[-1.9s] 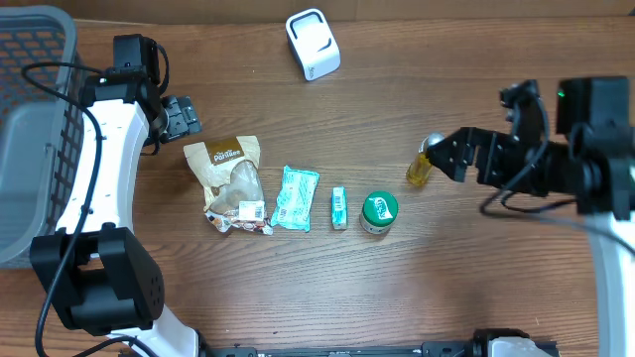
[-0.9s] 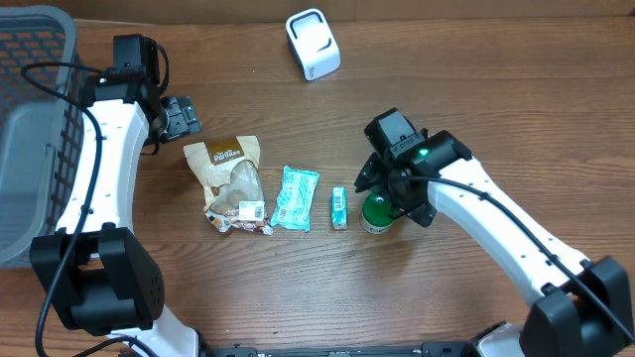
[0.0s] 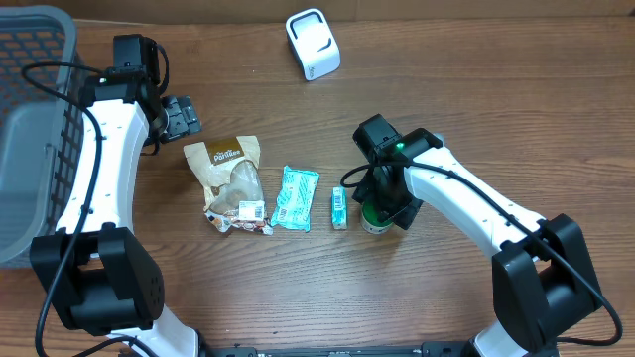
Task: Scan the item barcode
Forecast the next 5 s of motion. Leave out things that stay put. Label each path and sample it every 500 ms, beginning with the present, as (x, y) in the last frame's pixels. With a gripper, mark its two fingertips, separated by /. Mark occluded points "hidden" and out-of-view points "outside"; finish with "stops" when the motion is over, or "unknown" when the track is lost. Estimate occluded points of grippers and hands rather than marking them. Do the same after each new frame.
white jar with green lid: (378, 212) (378, 212) (374, 201) (374, 201) (375, 201) (379, 201) stops
robot's right gripper: (367, 204)/(395, 220) (366, 206)/(393, 214) (361, 199)/(393, 198) (354, 199)/(401, 201) (356, 201)/(400, 204) (365, 202)/(405, 203) (367, 202)/(413, 204) (365, 201)/(410, 204) (365, 202)/(408, 204) (360, 201)/(403, 202) (366, 203)/(404, 204)

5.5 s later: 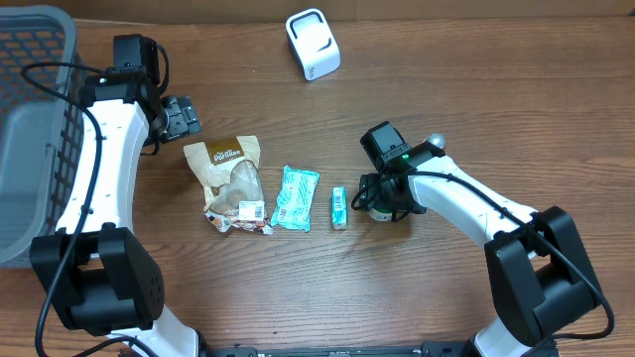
white jar with green lid: (384, 200) (384, 200) (384, 200) (382, 202) (358, 192) (345, 215) (336, 218) (328, 218) (327, 213) (342, 175) (347, 76)
robot's right gripper: (369, 203)/(405, 204) (367, 202)/(403, 203) (368, 202)/(401, 203) (376, 209)/(404, 210) (337, 189)/(365, 194) (323, 212)/(351, 223) (316, 213)/(343, 227) (306, 211)/(329, 229) (305, 206)/(327, 223) (327, 178)/(353, 182) (333, 73)/(364, 66)

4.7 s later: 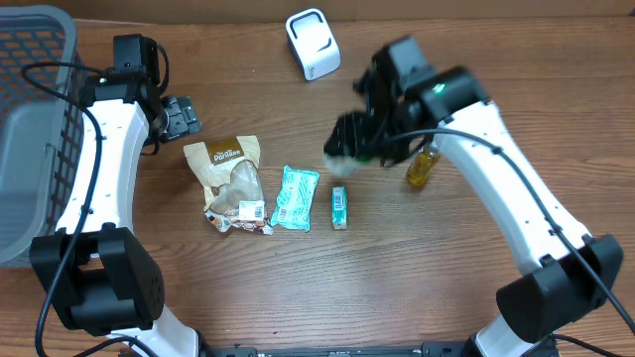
white jar with green lid: (350, 154) (345, 24) (316, 10) (308, 10) (306, 13) (307, 15) (328, 12) (430, 26) (516, 127) (488, 166) (487, 166)
robot's right gripper: (332, 145)/(359, 146) (325, 34)/(357, 25) (301, 15)/(329, 6) (301, 11)/outside (299, 17)/(324, 5) (300, 21)/(325, 10) outside (436, 21)/(469, 24) (499, 124)/(528, 137) (475, 161)/(501, 174) (469, 133)/(511, 157)

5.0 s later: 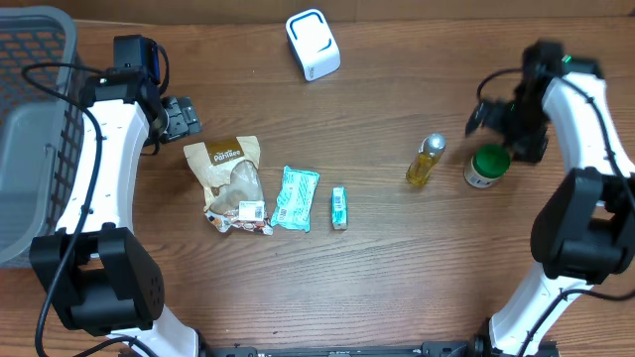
yellow bottle with silver cap: (425, 161) (425, 161) (425, 161) (425, 161) (426, 160) (427, 160) (427, 159) (426, 159) (408, 164) (386, 171) (377, 174)
robot's right gripper: (469, 133)/(511, 157) (474, 92)/(513, 119) (422, 116)/(465, 134) (415, 144)/(455, 160) (417, 148)/(449, 161) (422, 146)/(443, 155) (422, 146)/(443, 155) (422, 145)/(441, 152) (398, 152)/(417, 155) (368, 166)/(387, 163) (365, 167)/(395, 157)

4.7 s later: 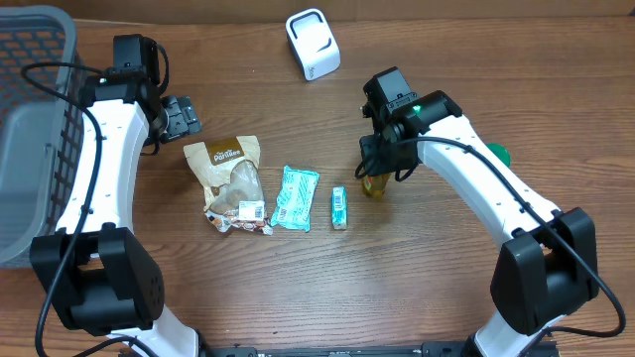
yellow bottle with silver cap: (377, 174) (377, 174) (377, 174) (373, 171) (369, 168) (365, 165) (363, 167) (362, 173) (368, 162) (373, 134) (371, 41)
robot's right gripper: (369, 166)/(389, 161) (363, 166)/(394, 157) (367, 170)/(393, 162) (374, 168)/(387, 164) (383, 139)/(394, 139) (388, 152)/(391, 152) (388, 154)/(390, 153) (385, 161)/(388, 161) (383, 185)/(385, 182) (389, 124)/(401, 119) (393, 25)/(405, 22)

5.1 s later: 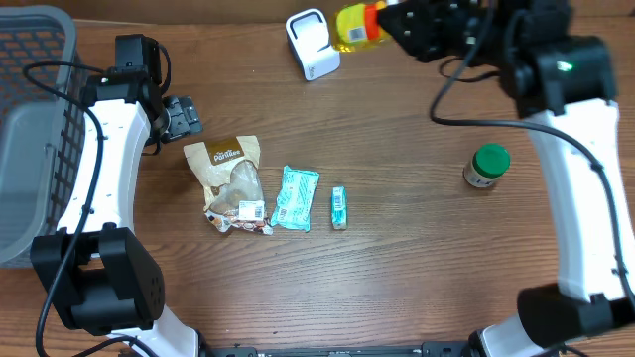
yellow bottle with silver cap: (370, 23) hidden hidden (317, 12) (317, 12) (349, 24) (403, 45) (452, 75) (477, 104) stops
robot's right gripper: (380, 20)/(392, 17) (311, 38)/(320, 26) (309, 23)/(316, 13) (309, 24)/(315, 14) (309, 27)/(315, 17) (312, 23)/(320, 15) (365, 19)/(377, 12) (467, 63)/(480, 63) (479, 93)/(491, 95) (481, 94)/(496, 96) (472, 95)/(490, 96)

